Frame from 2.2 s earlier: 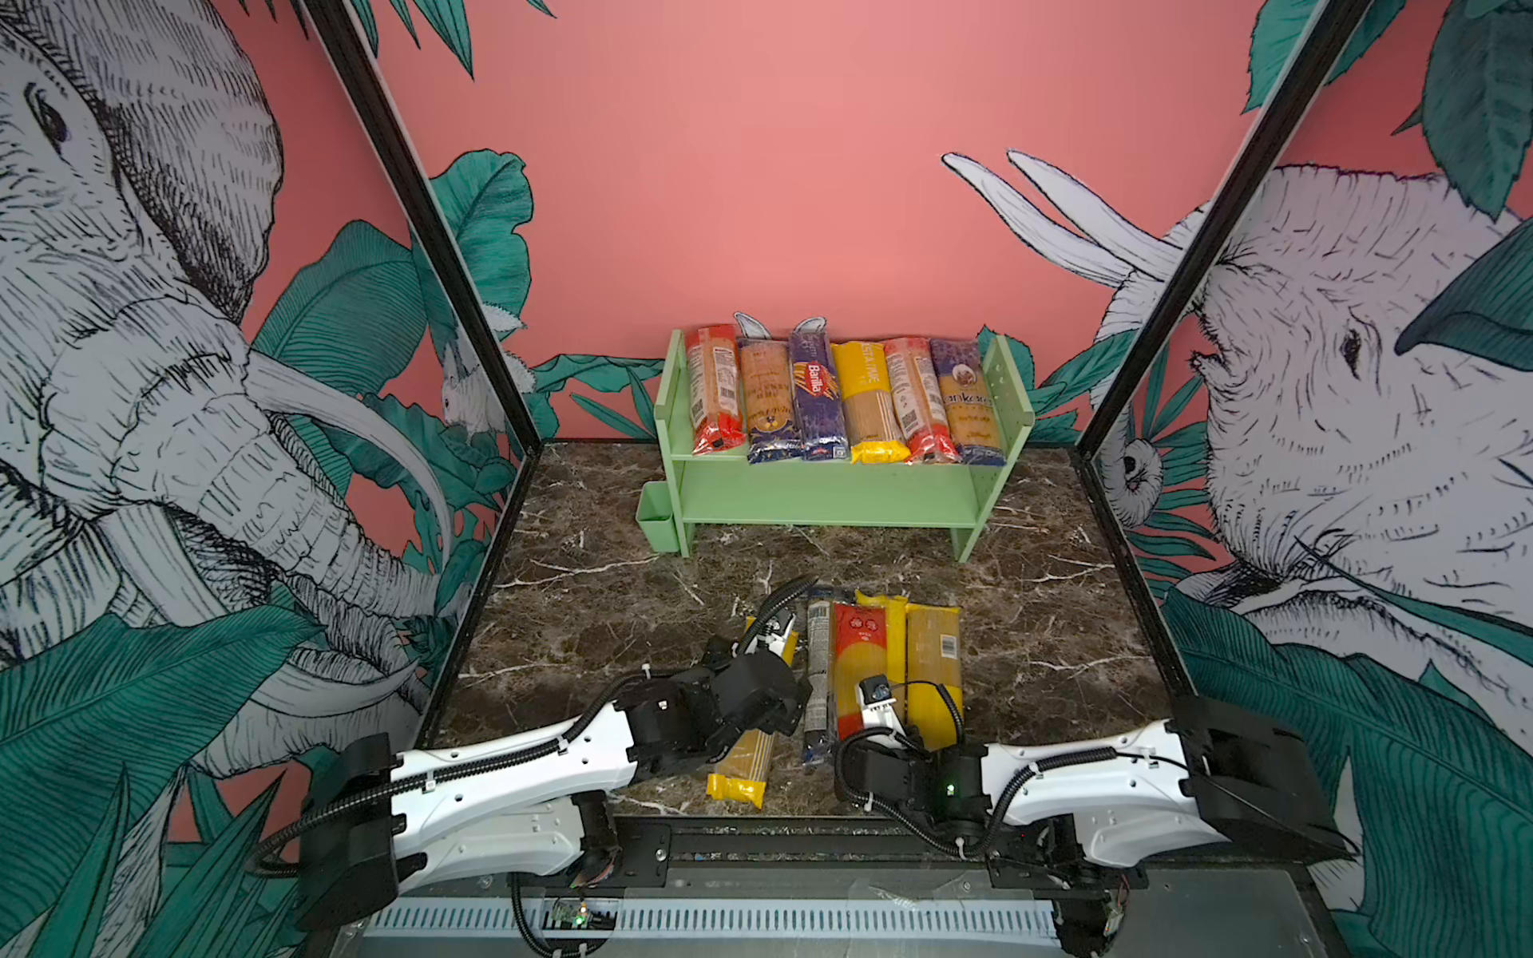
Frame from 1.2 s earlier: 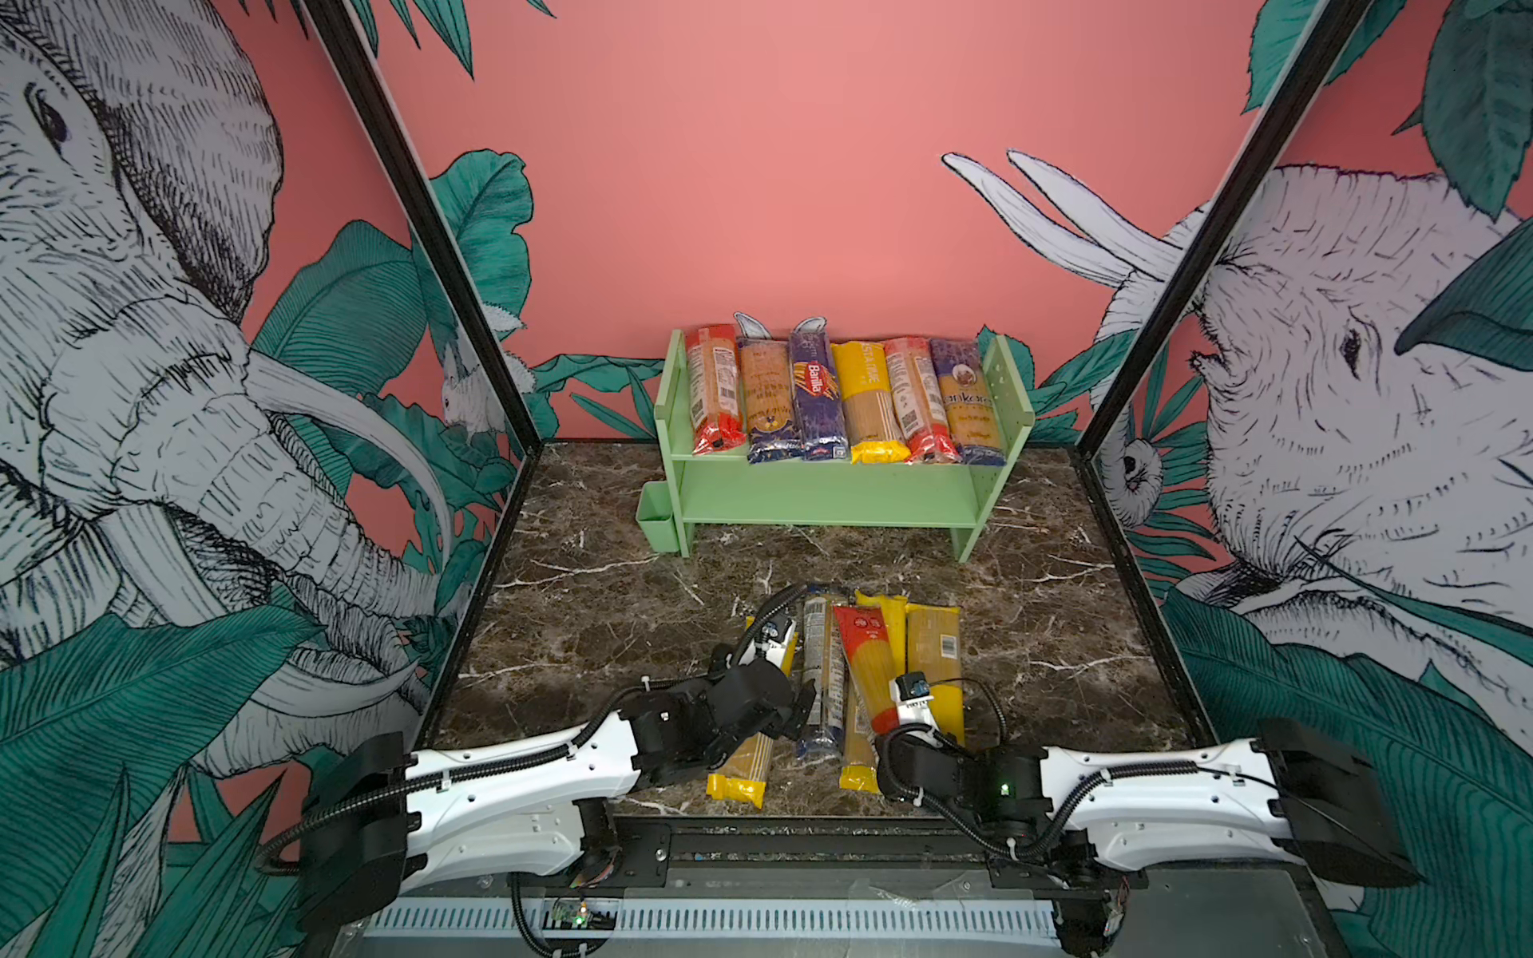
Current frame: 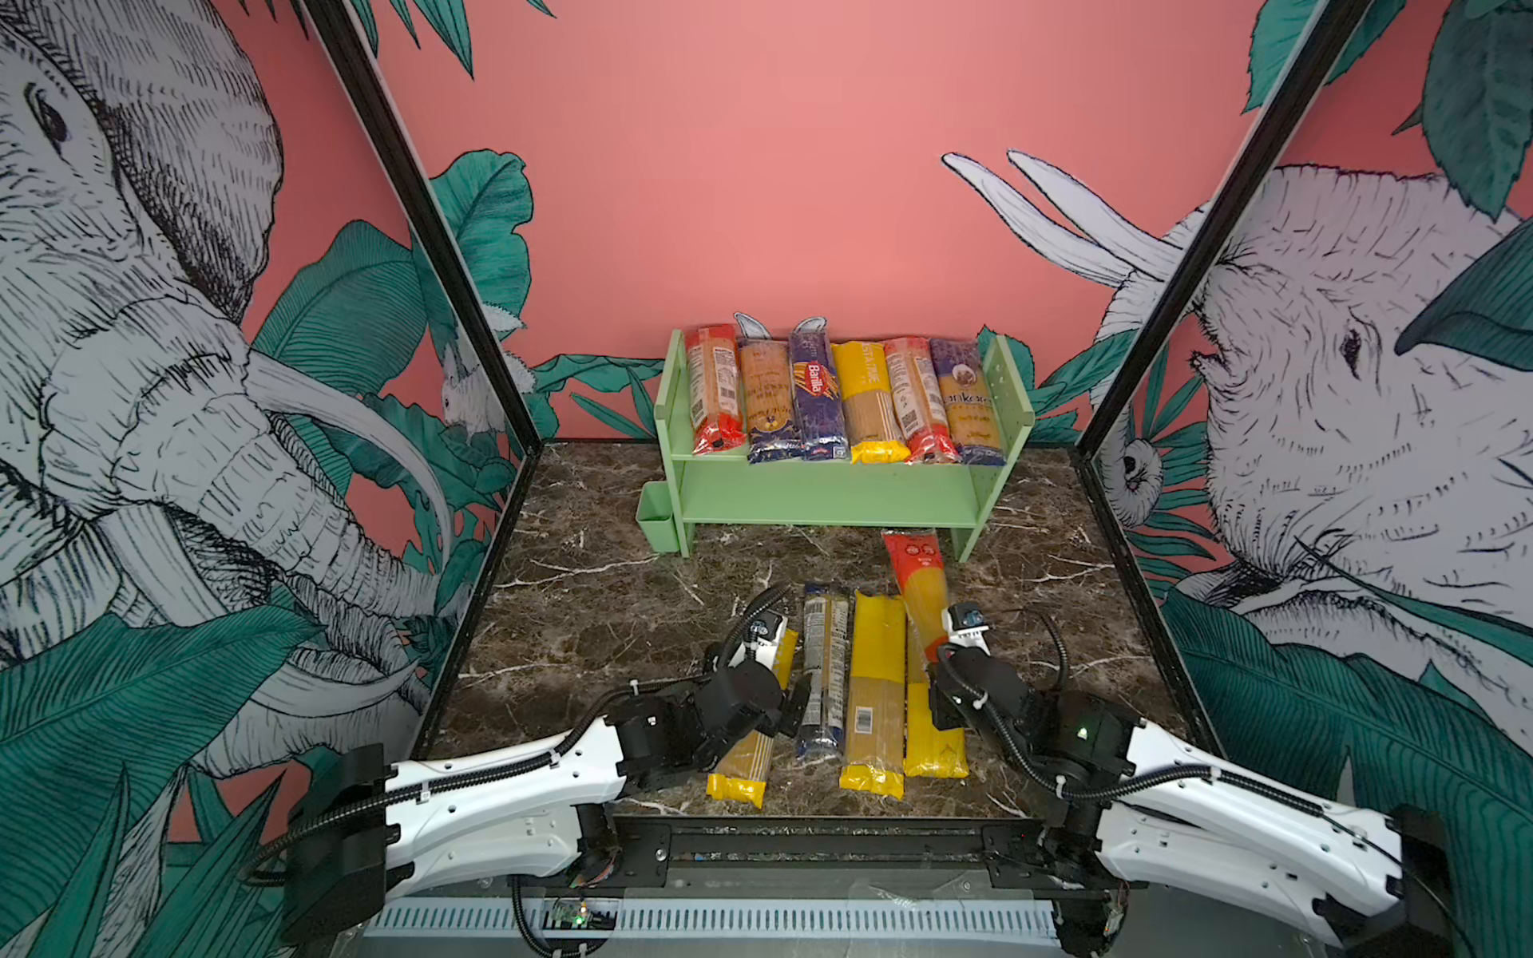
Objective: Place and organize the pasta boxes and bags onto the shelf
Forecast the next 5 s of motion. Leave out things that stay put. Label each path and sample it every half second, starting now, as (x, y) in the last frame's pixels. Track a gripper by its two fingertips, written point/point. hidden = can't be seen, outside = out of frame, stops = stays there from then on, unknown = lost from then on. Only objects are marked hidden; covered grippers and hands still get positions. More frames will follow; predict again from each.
red and yellow spaghetti bag: (925, 604) (926, 547) (927, 504) (929, 485) stops
robot's right gripper: (931, 668)/(944, 666) (929, 610)/(942, 609) (927, 553)/(938, 553) (929, 526)/(940, 526) (928, 512)/(951, 513) (923, 502)/(969, 504) (939, 512)/(995, 518) (947, 616)/(1004, 625) (949, 712)/(1010, 717) (909, 740)/(971, 736) (904, 747)/(965, 745)

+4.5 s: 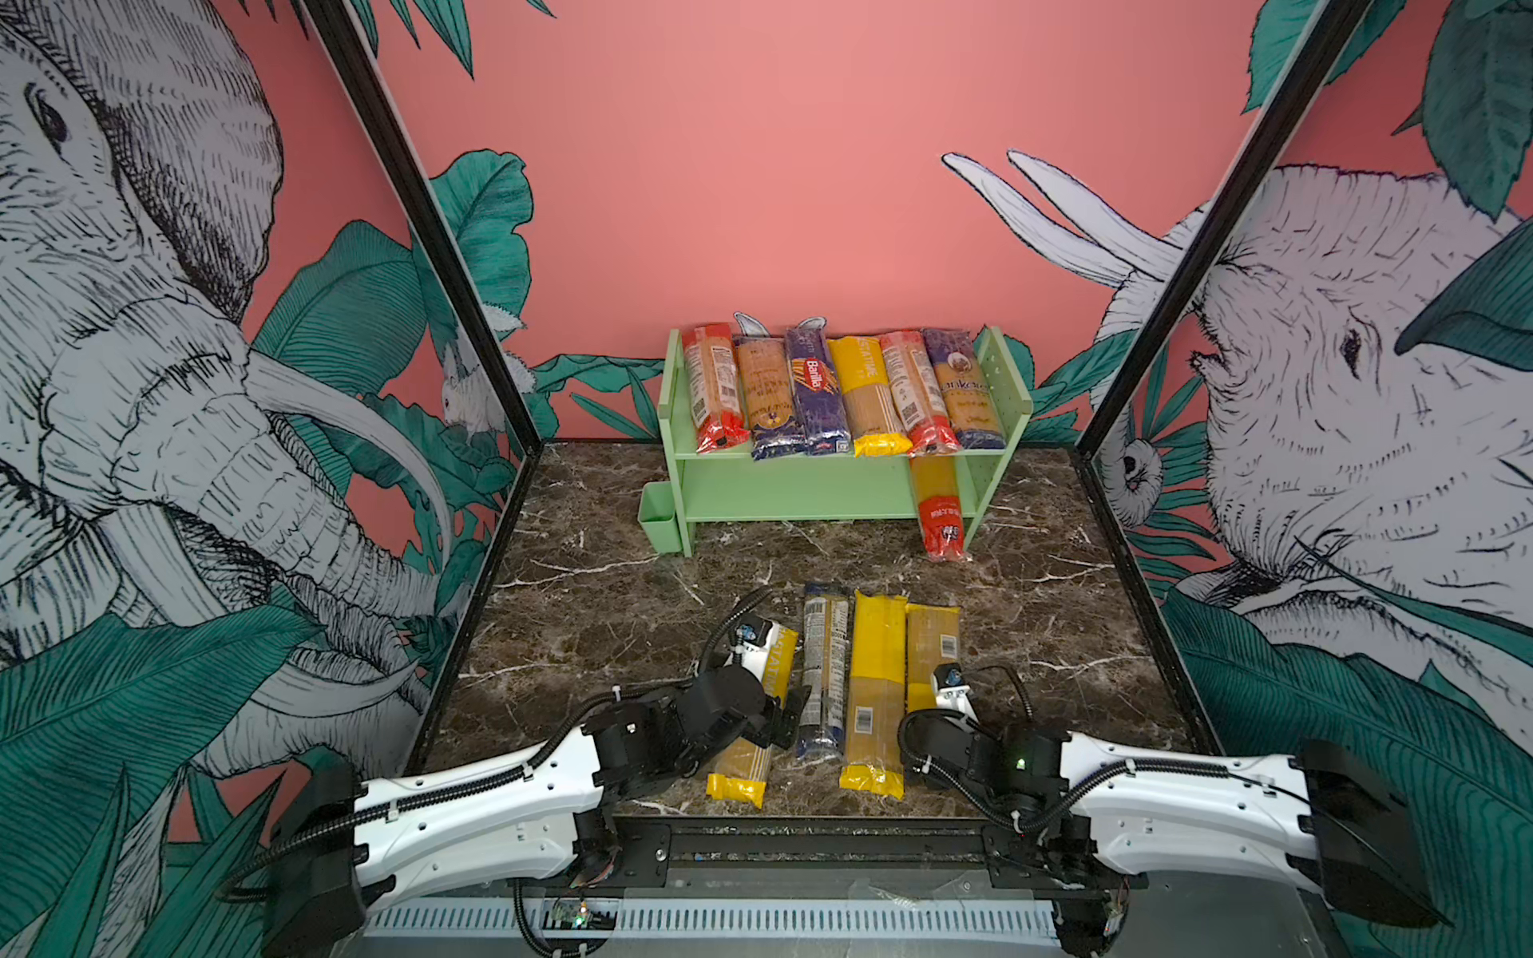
yellow spaghetti bag: (934, 690) (928, 683) (921, 678) (925, 680) (935, 684) (914, 656) (897, 605) (884, 539) (878, 498) (879, 481) (880, 483)
robot's right gripper: (908, 741)/(970, 737) (904, 746)/(965, 745) (909, 732)/(930, 732) (936, 750)/(957, 750) (950, 752)/(971, 748) (931, 727)/(952, 720) (908, 667)/(930, 660) (877, 581)/(898, 577) (873, 538)/(892, 535) (874, 517)/(893, 515) (868, 509)/(905, 507)

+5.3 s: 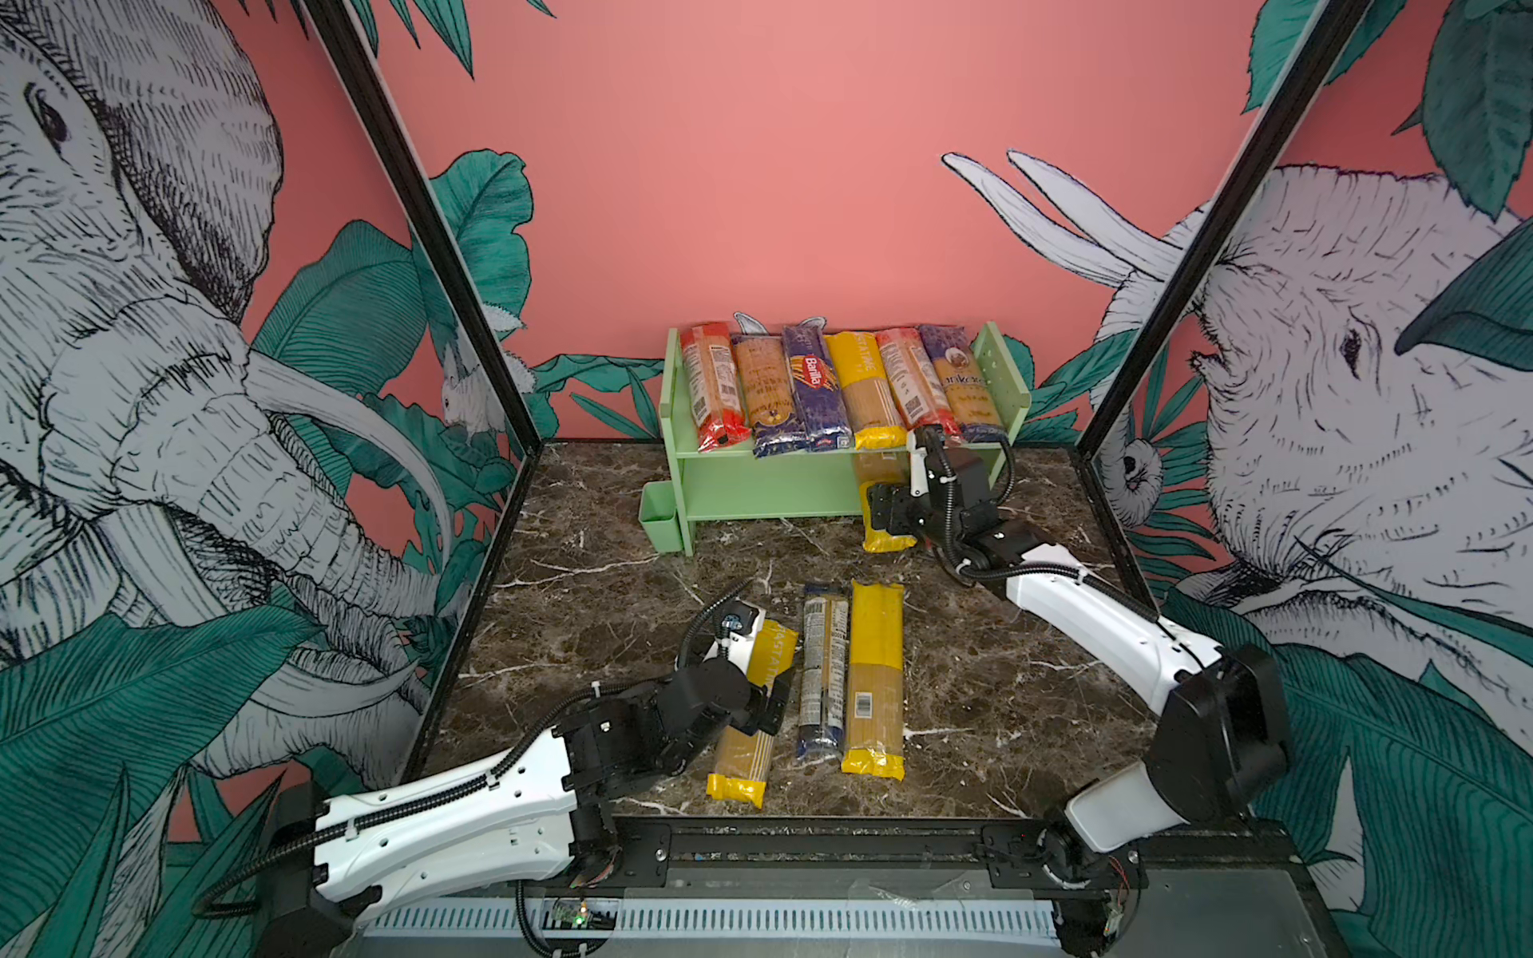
yellow spaghetti bag: (755, 711) (755, 711) (755, 711) (755, 710) (757, 706) (759, 702) (755, 662) (751, 623) (753, 581) (782, 532) (809, 498)
robot's left gripper: (732, 642)/(793, 670) (720, 659)/(781, 680) (707, 732)/(765, 750) (712, 760)/(772, 783) (713, 755)/(773, 768) (745, 755)/(756, 756) (716, 738)/(731, 741) (707, 683)/(723, 685) (739, 620)/(754, 623) (772, 571)/(787, 573) (805, 518)/(820, 519)
robot's right gripper: (868, 492)/(914, 490) (867, 573)/(914, 567) (890, 636)/(943, 625) (896, 636)/(957, 625) (903, 633)/(965, 622) (916, 633)/(980, 621) (919, 633)/(983, 622) (921, 633)/(985, 621) (925, 631)/(990, 618) (934, 627)/(999, 615) (947, 619)/(1013, 611)

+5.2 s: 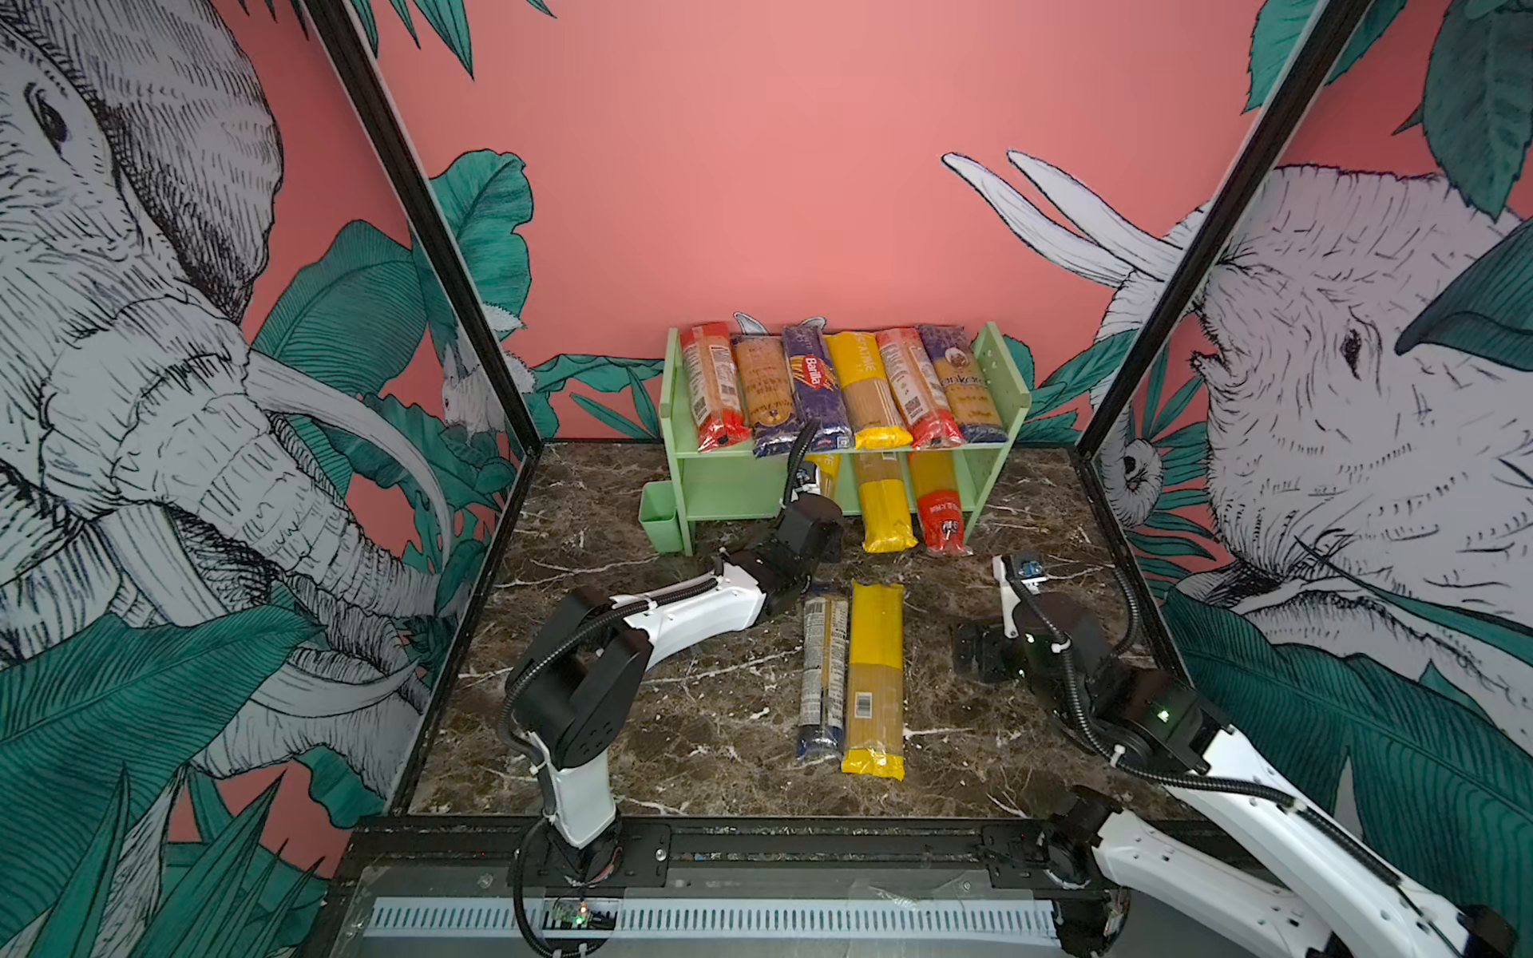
dark blue spaghetti bag: (822, 673) (822, 673) (822, 673) (822, 673) (822, 673) (822, 673) (822, 673) (818, 669) (785, 670) (745, 657) (724, 650)
robot's left gripper: (811, 510)/(825, 510) (815, 502)/(829, 501) (813, 498)/(846, 496) (821, 544)/(859, 548) (792, 680)/(841, 700) (791, 716)/(840, 735) (798, 721)/(844, 735) (813, 716)/(826, 718) (767, 721)/(781, 725) (724, 707)/(738, 711) (698, 702)/(713, 706)
robot's right gripper: (949, 619)/(1014, 611) (953, 621)/(1019, 614) (959, 622)/(1024, 616) (966, 635)/(1032, 628) (978, 645)/(1046, 640) (987, 652)/(1055, 648) (985, 653)/(1053, 649) (986, 652)/(1053, 649) (977, 650)/(1043, 646) (963, 644)/(1028, 639) (958, 641)/(1022, 636)

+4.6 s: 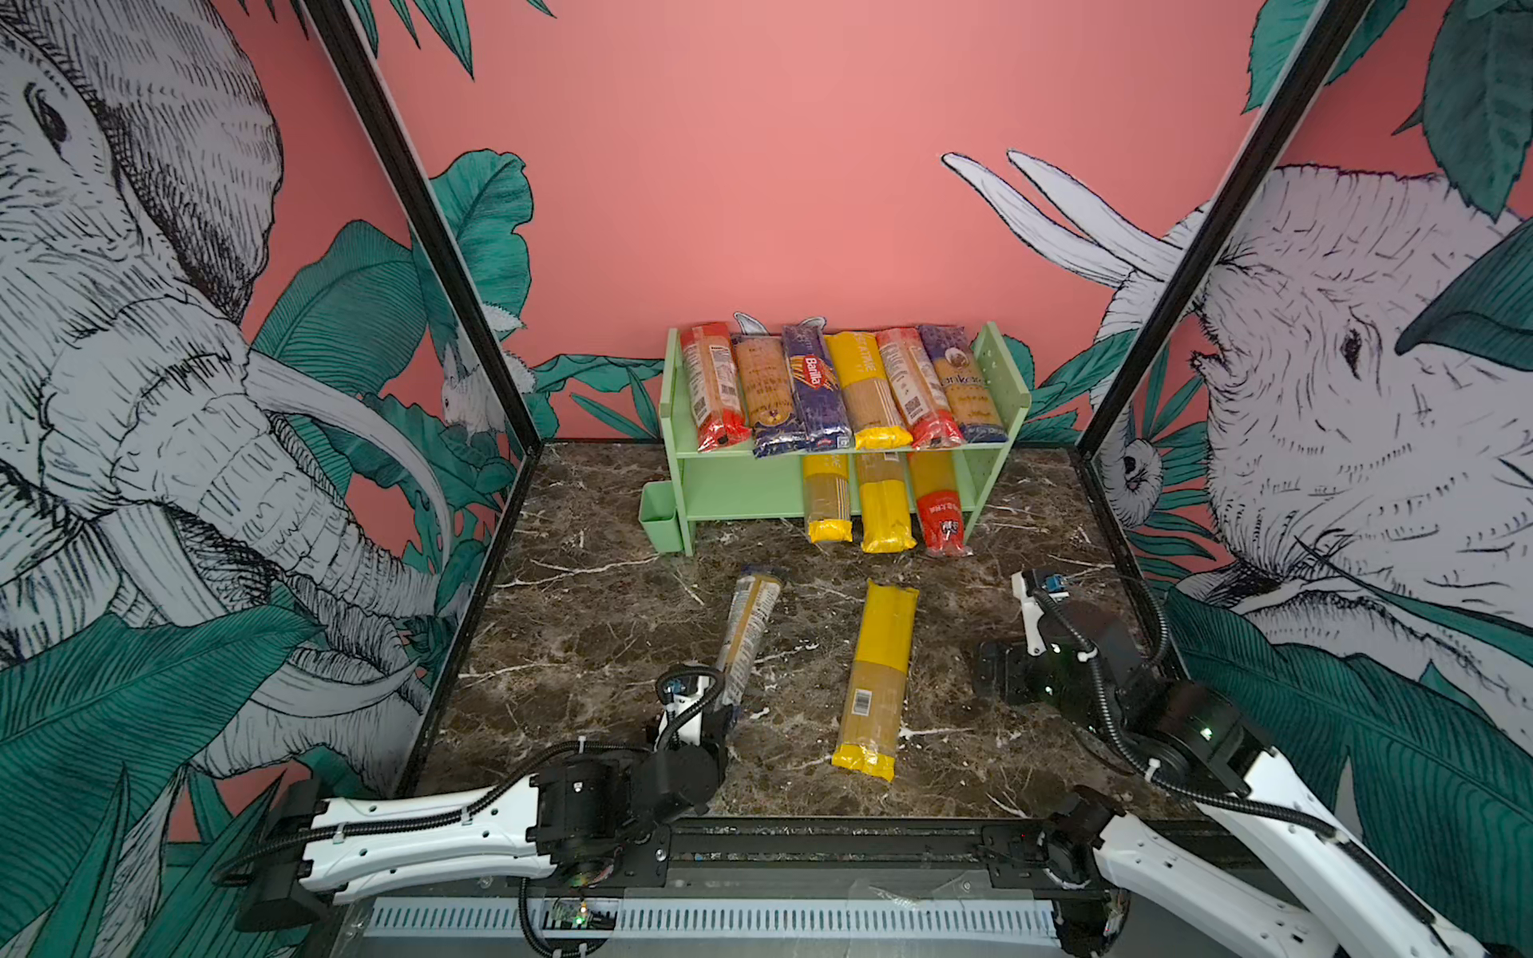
dark blue spaghetti bag: (738, 654) (721, 649) (730, 620) (729, 569) (749, 515) (765, 496) (778, 486) (786, 481) stops
robot's left gripper: (716, 704)/(730, 708) (698, 701)/(713, 706) (699, 682)/(714, 688) (705, 620)/(721, 625) (735, 563)/(750, 566) (761, 525)/(775, 526) (771, 517)/(784, 518) (779, 514)/(793, 513) (792, 499)/(821, 500) (794, 507)/(828, 510) (799, 617)/(853, 636)

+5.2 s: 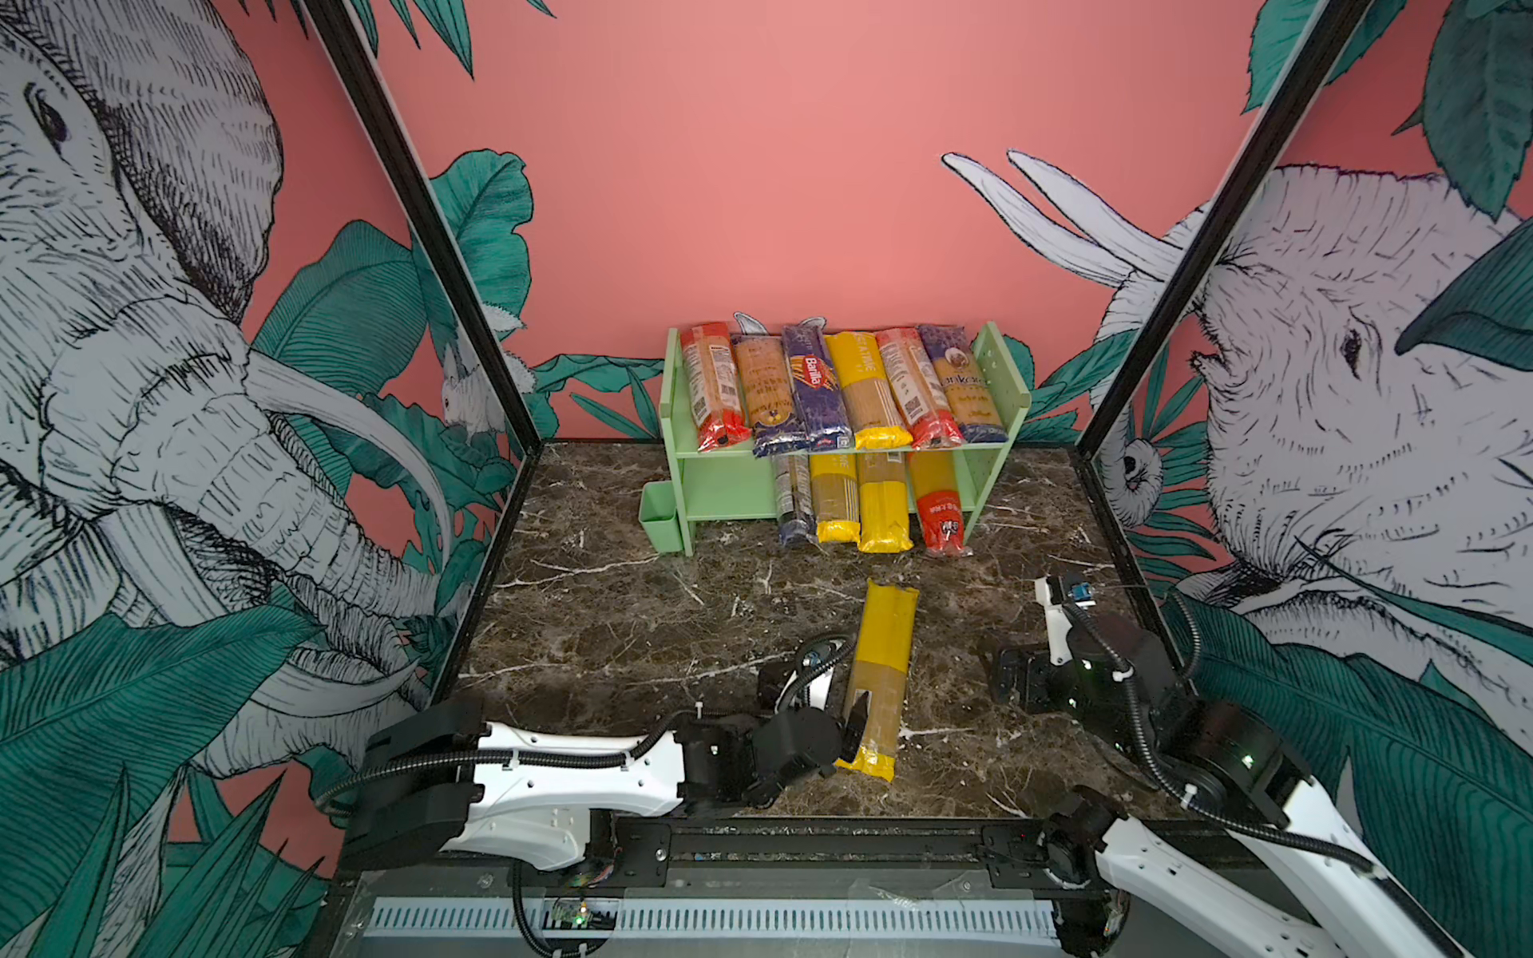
yellow spaghetti bag: (877, 680) (877, 680) (877, 680) (881, 680) (886, 680) (884, 680) (891, 666) (855, 680) (802, 671) (766, 639) (764, 632)
robot's left gripper: (803, 663)/(864, 692) (827, 727)/(886, 762) (841, 724)/(899, 753) (856, 704)/(901, 718) (857, 713)/(916, 733) (851, 733)/(908, 750) (878, 724)/(882, 724) (833, 735)/(841, 737) (768, 729)/(776, 733) (729, 711)/(737, 715) (722, 704)/(730, 708)
robot's right gripper: (979, 646)/(1045, 642) (993, 659)/(1059, 655) (998, 664)/(1064, 659) (999, 663)/(1065, 658) (1010, 660)/(1076, 655) (1012, 656)/(1079, 650) (1018, 650)/(1086, 644) (1004, 643)/(1073, 636) (976, 627)/(1042, 620) stops

